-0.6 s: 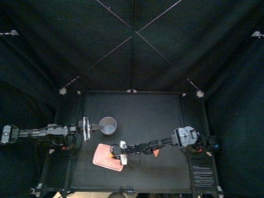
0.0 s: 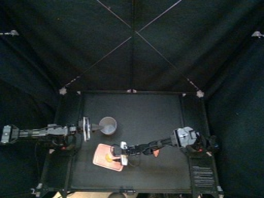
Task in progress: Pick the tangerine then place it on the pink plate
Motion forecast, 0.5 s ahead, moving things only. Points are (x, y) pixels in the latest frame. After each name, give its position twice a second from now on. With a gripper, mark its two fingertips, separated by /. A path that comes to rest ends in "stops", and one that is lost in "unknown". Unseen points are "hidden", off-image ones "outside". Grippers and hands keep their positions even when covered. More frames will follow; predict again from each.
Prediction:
right gripper: (112, 160)/(112, 150) (124, 146)/(124, 137)

